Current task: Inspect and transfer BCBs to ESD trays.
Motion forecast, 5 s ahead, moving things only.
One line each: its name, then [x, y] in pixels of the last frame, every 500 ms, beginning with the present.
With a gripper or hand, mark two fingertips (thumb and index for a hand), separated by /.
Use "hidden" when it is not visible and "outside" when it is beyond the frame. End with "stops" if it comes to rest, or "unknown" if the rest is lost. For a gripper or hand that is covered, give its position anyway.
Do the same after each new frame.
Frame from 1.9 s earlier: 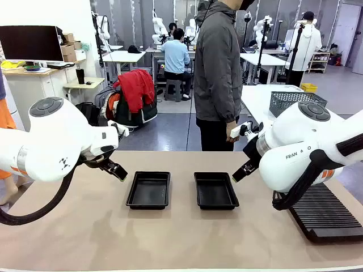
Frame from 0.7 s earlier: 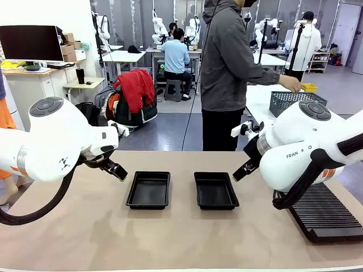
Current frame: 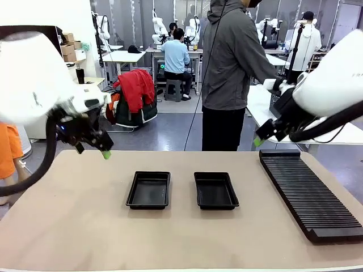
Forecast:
green circuit board: hidden hidden [293, 73] [280, 69] [282, 71] [284, 71] [282, 70] [281, 71] stops
hand on the left: outside [293, 96]/[297, 100] [298, 72]/[300, 75] [283, 67]/[285, 70] [283, 66]/[286, 69] [272, 74]/[274, 78] [275, 71]/[277, 74] [278, 69]/[281, 73] [281, 69]/[283, 73] [282, 70]/[284, 73] [281, 71]/[284, 75]
hand on the right: outside outside outside [277, 63]/[282, 64] [279, 63]/[286, 62] [278, 69]/[290, 64] [279, 69]/[286, 67] [277, 67]/[282, 68] [275, 66]/[279, 68] stops
robot's left gripper: [108, 159]/[84, 153] [89, 125]/[62, 129] [75, 112]/[48, 120] [65, 102]/[38, 112] [66, 102]/[38, 112] [65, 102]/[38, 112] [65, 102]/[38, 112] [58, 98]/[28, 110] [61, 84]/[31, 96] [68, 81]/[37, 91] [64, 83]/[33, 93]
robot's right gripper: [276, 140]/[256, 145] [302, 125]/[280, 121] [329, 112]/[306, 102] [348, 98]/[325, 85] [353, 99]/[330, 84] [357, 100]/[334, 83] stops

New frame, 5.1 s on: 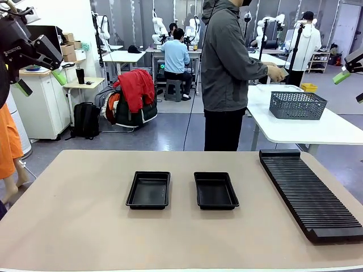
green circuit board: [280, 73] [285, 69] [287, 67] [284, 66] [284, 66] [282, 66] [269, 68] [250, 87] [258, 102] [290, 129] [305, 171]
hand on the left: [281, 71]/[284, 76] [287, 66]/[288, 71] [289, 68]/[289, 70] [287, 67]/[287, 70] [287, 67]/[287, 70] [288, 66]/[286, 70] [275, 67]/[278, 73] [250, 80]/[250, 89] [209, 116]/[207, 123] [188, 135]/[185, 139] [184, 137]/[182, 140]
hand on the right: [274, 67]/[278, 69] outside outside outside outside outside [268, 62]/[275, 60] [251, 81]/[253, 85] [262, 96]/[265, 99] [293, 120]/[298, 125] [305, 162]/[310, 166]

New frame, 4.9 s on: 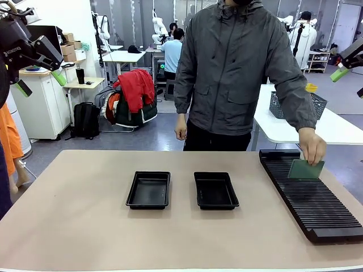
green circuit board: [306, 169] [304, 177] stops
hand on the left: [184, 137]/[182, 140] [183, 137]/[181, 139] [180, 138]/[178, 141] [177, 139]/[175, 143] [183, 140]/[180, 144] [208, 134]/[206, 138] [255, 108]/[255, 113] [290, 95]/[291, 98] [294, 99]/[297, 102] [294, 94]/[297, 97] [297, 81]/[300, 84]
hand on the right: [306, 160]/[311, 164] [304, 168]/[309, 173] [283, 150]/[287, 154] [261, 132]/[265, 136] [252, 120]/[255, 124] [245, 113]/[247, 117] outside outside outside outside outside
robot's right gripper: [358, 95]/[333, 80] [358, 95]/[333, 80] [358, 95]/[333, 80] [358, 95]/[333, 80] [358, 95]/[333, 81] [355, 98]/[333, 97] [341, 117]/[333, 128] [329, 133]/[334, 150] [324, 142]/[333, 161] [318, 150]/[329, 169] [313, 159]/[325, 177]

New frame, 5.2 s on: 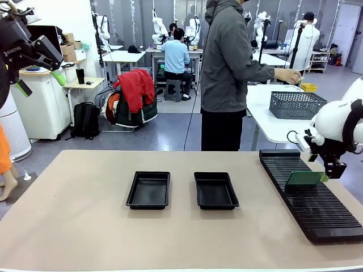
green circuit board: [305, 178] [305, 178] [305, 178] [305, 178] [305, 178] [305, 178] [305, 178] [304, 178] [303, 178] [307, 167] [325, 134]
green circuit board: [296, 78] [289, 70] [284, 69] [284, 70] [286, 72] [286, 74] [284, 73] [281, 72] [278, 73] stops
hand on the left: [298, 76]/[301, 79] [293, 68]/[294, 72] [289, 66]/[289, 70] [290, 68]/[292, 73] [287, 72]/[288, 77] [282, 74]/[282, 78] [282, 72]/[283, 76] stops
hand on the right: outside outside [282, 63]/[290, 63] [283, 64]/[289, 64] [282, 67]/[291, 66] [281, 70]/[289, 70] [279, 69]/[284, 70] [276, 68]/[281, 69] [273, 68]/[278, 70] [271, 67]/[276, 68] [270, 67]/[275, 68]
robot's right gripper: [311, 162]/[323, 180] [306, 165]/[316, 184] [306, 165]/[317, 183] [305, 165]/[316, 183] [306, 165]/[315, 181] [306, 170]/[312, 181] [306, 173]/[310, 180] [307, 176]/[308, 179] [308, 177]/[308, 178] [310, 170]/[310, 170] [329, 135]/[329, 136]

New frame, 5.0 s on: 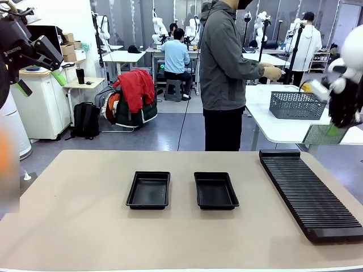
green circuit board: [325, 134] [339, 109] [342, 103] [341, 103] [341, 103] [318, 107] [269, 120] [227, 138] [190, 153] [171, 164] [161, 173]
green circuit board: [277, 73] [277, 73] [280, 71] [284, 67] [281, 67] [279, 68] [272, 72] hidden hidden hidden hidden
hand on the left: [280, 70]/[281, 74] [278, 71]/[281, 76] [281, 69]/[282, 75] [284, 66]/[284, 71] [282, 67]/[282, 71] [280, 66]/[280, 72] [274, 70]/[275, 75] [264, 65]/[266, 70] outside outside outside
hand on the right: [270, 67]/[275, 68] outside outside outside outside outside [261, 65]/[267, 64] outside outside outside outside
robot's right gripper: [329, 135]/[329, 136] [346, 105]/[346, 106] [347, 103]/[347, 103] [346, 103]/[347, 103] [346, 103]/[347, 103] [324, 106]/[324, 106] [273, 121]/[273, 121] [228, 139]/[228, 139] [190, 153]/[190, 153] [167, 168]/[166, 168] [155, 177]/[154, 177]

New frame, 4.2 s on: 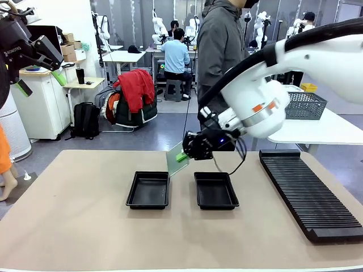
green circuit board: [178, 159] [167, 168] [157, 177] [146, 186] [145, 188] [145, 188] [147, 189] [150, 190] [153, 194] stops
hand on the left: outside outside outside [222, 128]/[220, 133] [232, 126]/[230, 131] outside outside outside outside outside outside
robot's right gripper: [178, 159]/[178, 159] [161, 172]/[161, 172] [151, 181]/[151, 180] [147, 185]/[147, 184] [147, 187]/[146, 187] [147, 187]/[146, 187] [149, 189]/[144, 185] [156, 186]/[141, 175] [174, 179]/[152, 171] [177, 168]/[152, 163] [177, 169]/[152, 163]

